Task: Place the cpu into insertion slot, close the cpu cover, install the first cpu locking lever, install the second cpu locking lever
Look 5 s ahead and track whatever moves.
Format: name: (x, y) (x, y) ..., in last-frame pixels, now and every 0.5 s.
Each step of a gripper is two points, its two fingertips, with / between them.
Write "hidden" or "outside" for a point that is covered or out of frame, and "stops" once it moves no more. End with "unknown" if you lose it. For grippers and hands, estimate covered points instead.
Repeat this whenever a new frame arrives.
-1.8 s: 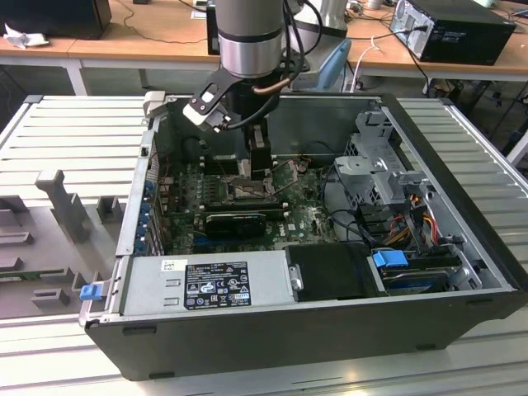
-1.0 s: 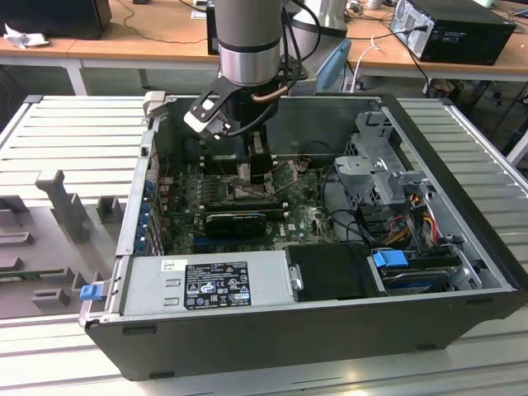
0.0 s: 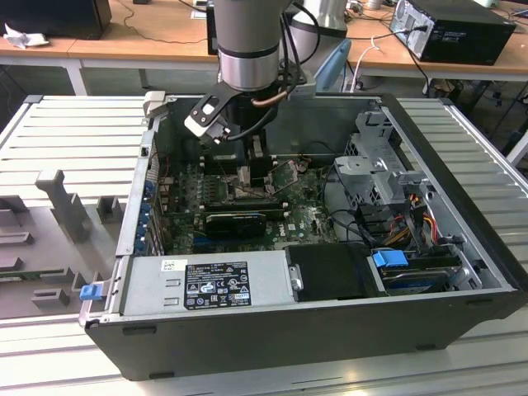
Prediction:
silver CPU chip: (253, 176) (253, 177) (252, 178) (252, 179) (251, 182) (250, 183) stops
gripper: (256, 186)/(253, 169) (256, 189)/(253, 172) (255, 187)/(252, 171) (254, 189)/(251, 172) (252, 192)/(250, 175) (251, 192)/(249, 176) (250, 194)/(249, 177) (250, 195)/(249, 179) stops

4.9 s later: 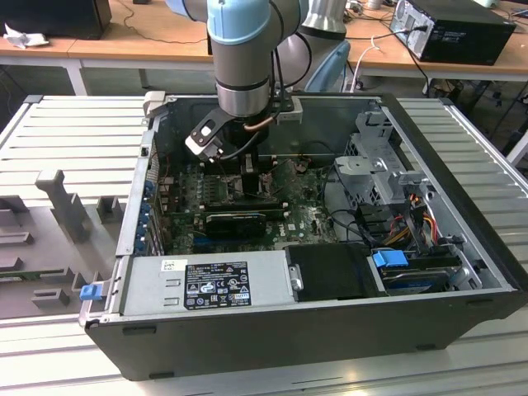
gripper: (251, 198)/(249, 179) (251, 199)/(249, 177) (251, 195)/(249, 179) (250, 186)/(250, 185) (250, 184)/(250, 183) (250, 183)/(250, 182) (250, 182)/(250, 182) (251, 182)/(251, 182) (259, 182)/(259, 182) (260, 174)/(260, 174) (260, 166)/(260, 166)

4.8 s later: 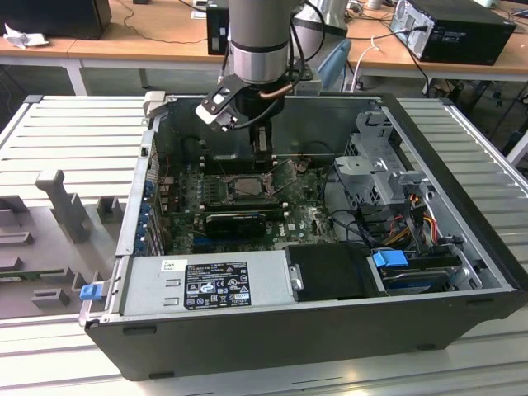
gripper: (260, 168)/(260, 168) (265, 166)/(265, 165) (274, 167)/(274, 166) (279, 167)/(279, 166) (288, 166)/(288, 166) (294, 166)/(294, 166) (299, 167)/(299, 166) (304, 168)/(304, 168) (304, 170)/(304, 170) (300, 171)/(300, 171) (291, 172)/(290, 171)

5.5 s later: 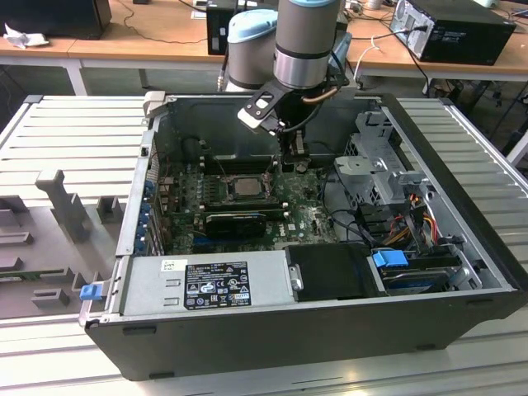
metal CPU socket cover: (273, 172) (270, 172) (264, 174) (252, 185) stops
gripper: (286, 172)/(286, 171) (281, 172)/(281, 172) (275, 172)/(275, 172) (271, 175)/(271, 175) (268, 177)/(268, 177) (260, 178)/(260, 178) (253, 179)/(253, 178) (251, 179)/(251, 178) stops

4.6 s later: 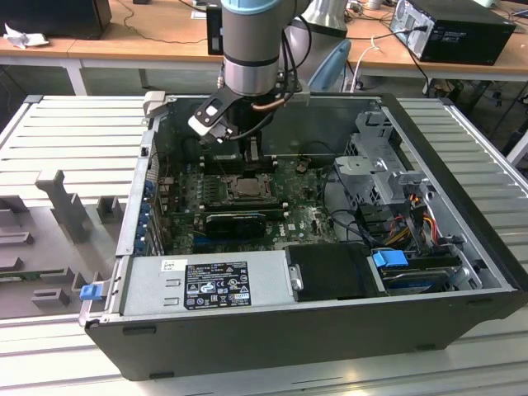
gripper: (248, 177)/(248, 177) (248, 176)/(248, 176) (249, 175)/(248, 174) (249, 170)/(249, 170) (249, 165)/(249, 165) (249, 160)/(249, 160) stops

